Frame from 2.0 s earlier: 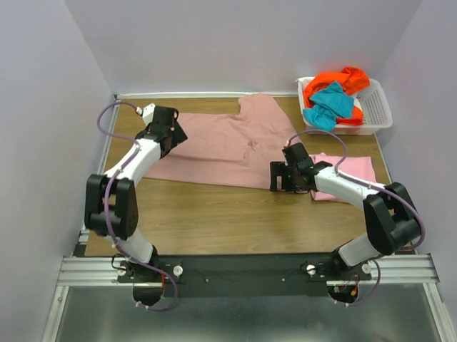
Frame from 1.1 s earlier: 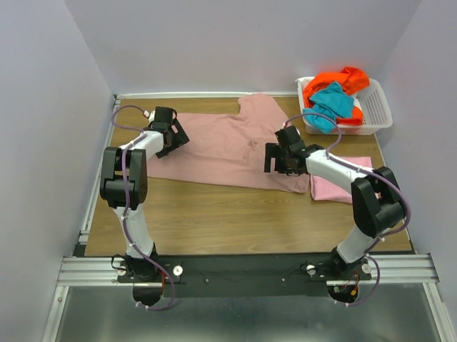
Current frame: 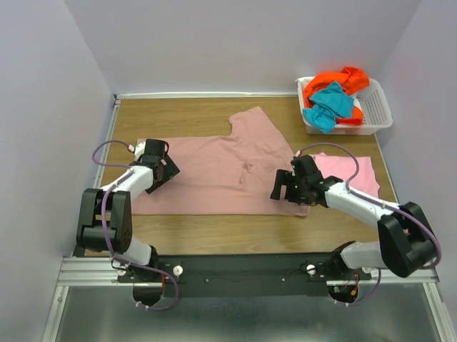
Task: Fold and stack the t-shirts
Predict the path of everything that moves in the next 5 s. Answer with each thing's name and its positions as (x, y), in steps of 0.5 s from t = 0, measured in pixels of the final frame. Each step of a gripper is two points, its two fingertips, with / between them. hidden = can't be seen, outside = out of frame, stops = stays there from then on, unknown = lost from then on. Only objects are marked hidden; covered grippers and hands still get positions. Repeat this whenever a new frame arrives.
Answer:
robot's left gripper: (155, 187)/(173, 174) (140, 164)/(158, 148) (123, 143)/(138, 129) (130, 144)/(141, 137) (134, 142)/(138, 139) (137, 141)/(137, 141) (135, 137)/(135, 137) (137, 140)/(137, 140) stops
robot's right gripper: (272, 196)/(293, 200) (276, 180)/(297, 185) (279, 182)/(300, 186) (280, 183)/(301, 188) (280, 185)/(301, 189) (279, 186)/(301, 191) (277, 180)/(299, 184) (259, 128)/(280, 133) (252, 107)/(272, 109) (250, 109)/(268, 111) (245, 106)/(258, 108)

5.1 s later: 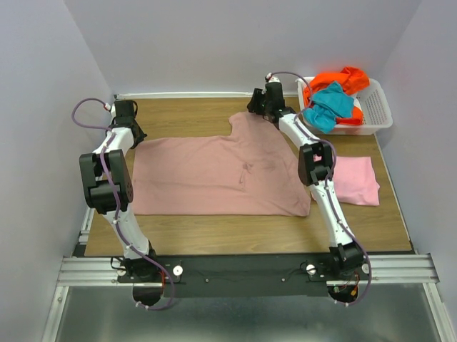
dusty pink printed t-shirt: (224, 171) (224, 171) (224, 172) (222, 176) (221, 180) (220, 185) stops
robot's left gripper: (138, 141)/(138, 141) (138, 140)/(138, 140) (138, 142)/(138, 142) (138, 146)/(138, 146) (134, 150)/(134, 150) (125, 159)/(125, 159) (126, 165)/(126, 165) (118, 180)/(133, 163) (147, 165)/(165, 152) (152, 176)/(170, 164) (153, 175)/(171, 162)
robot's right gripper: (246, 107)/(255, 109) (252, 110)/(252, 110) (254, 110)/(254, 110) (267, 133)/(267, 133) (275, 143)/(275, 143) (280, 154)/(280, 154) (281, 172)/(281, 172) (272, 196)/(288, 198) (260, 165)/(276, 166) (255, 176)/(258, 176) (246, 188)/(248, 188)

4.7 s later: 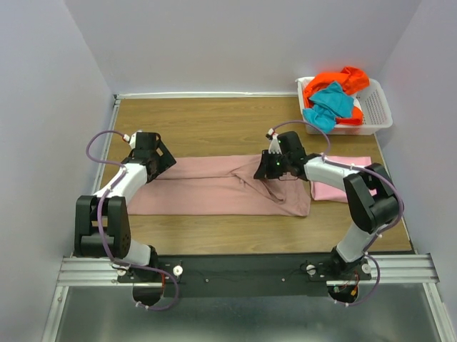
dusty pink printed t-shirt: (220, 185) (220, 185) (220, 185) (221, 183) (225, 180) (232, 175) (236, 176) stops
robot's left gripper: (153, 175)/(171, 163) (154, 174)/(173, 162) (157, 171)/(176, 160) (169, 175)/(189, 166) (187, 185)/(208, 178) (223, 209)/(243, 203) (240, 205)/(262, 201) (204, 242)/(226, 237) (208, 253)/(217, 250) (219, 250)/(219, 250) (219, 249)/(219, 249)
robot's right gripper: (254, 177)/(255, 177) (240, 193)/(245, 192) (231, 193)/(248, 188) (265, 193)/(284, 200) (254, 151)/(272, 157) (231, 115)/(246, 118) (232, 113)/(247, 116) (262, 133)/(281, 139) (272, 178)/(290, 185) (272, 225)/(290, 228) (275, 240)/(281, 241)

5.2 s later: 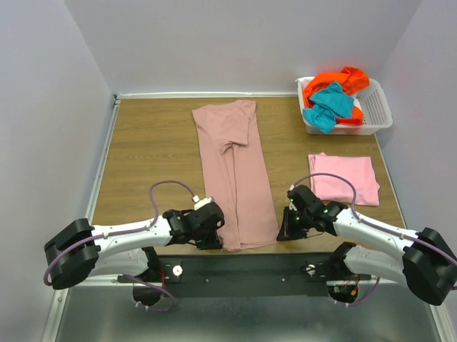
dusty pink printed t-shirt: (236, 177) (234, 164) (232, 154) (231, 150) (231, 148) (231, 148) (231, 148) (231, 148) (232, 149) (236, 158) (240, 173)
robot's left gripper: (221, 247)/(221, 247) (230, 220)/(230, 220) (221, 185)/(221, 185) (210, 163)/(210, 163) (205, 160)/(205, 160) (202, 158)/(203, 158) (187, 166)/(208, 156) (195, 194)/(214, 187) (212, 188)/(212, 188) (222, 214)/(222, 214) (228, 208)/(228, 208)
robot's right gripper: (278, 238)/(278, 238) (269, 204)/(269, 204) (259, 171)/(259, 171) (259, 153)/(259, 153) (261, 149)/(261, 149) (255, 145)/(258, 145) (248, 151)/(269, 153) (261, 184)/(279, 187) (265, 185)/(266, 185) (273, 203)/(273, 203) (279, 197)/(279, 197)

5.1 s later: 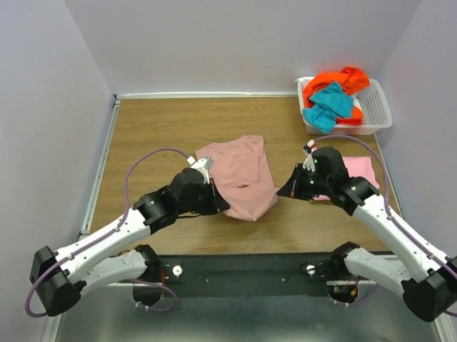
dusty pink printed t-shirt: (241, 176) (239, 167) (239, 166) (237, 165) (236, 165) (236, 165) (236, 165) (236, 165) (239, 168) (281, 170) (314, 165)
robot's left gripper: (229, 205)/(229, 205) (220, 180)/(220, 180) (213, 164)/(213, 164) (208, 155)/(208, 155) (196, 156)/(210, 150) (185, 156)/(204, 147) (185, 170)/(204, 161) (178, 174)/(198, 166) (174, 177)/(194, 168) stops
robot's right gripper: (279, 193)/(279, 193) (277, 162)/(277, 162) (267, 144)/(267, 144) (263, 138)/(263, 138) (252, 136)/(262, 138) (252, 149)/(272, 151) (255, 163)/(272, 163) (252, 166)/(262, 164) (261, 170)/(261, 170) (299, 166)/(299, 166) (330, 155)/(330, 155)

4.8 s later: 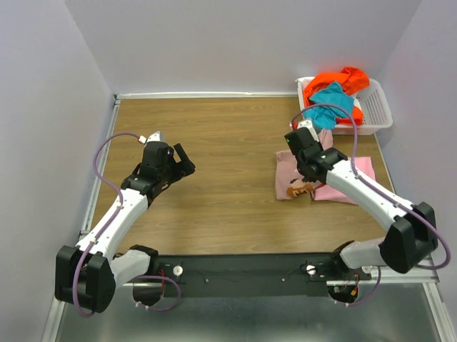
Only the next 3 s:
dusty pink printed t-shirt: (306, 167) (324, 162) (333, 162) (341, 172) (344, 175) stops
robot's left gripper: (173, 175)/(194, 165) (173, 175)/(194, 165) (174, 176)/(194, 166) (174, 176)/(194, 167) (174, 176)/(194, 167) (167, 174)/(188, 164) (146, 165)/(168, 152)
robot's right gripper: (320, 161)/(320, 161) (338, 154)/(338, 154) (350, 150)/(350, 150) (363, 162)/(363, 162) (367, 165)/(393, 163) (367, 130)/(391, 146) (319, 157)/(338, 167)

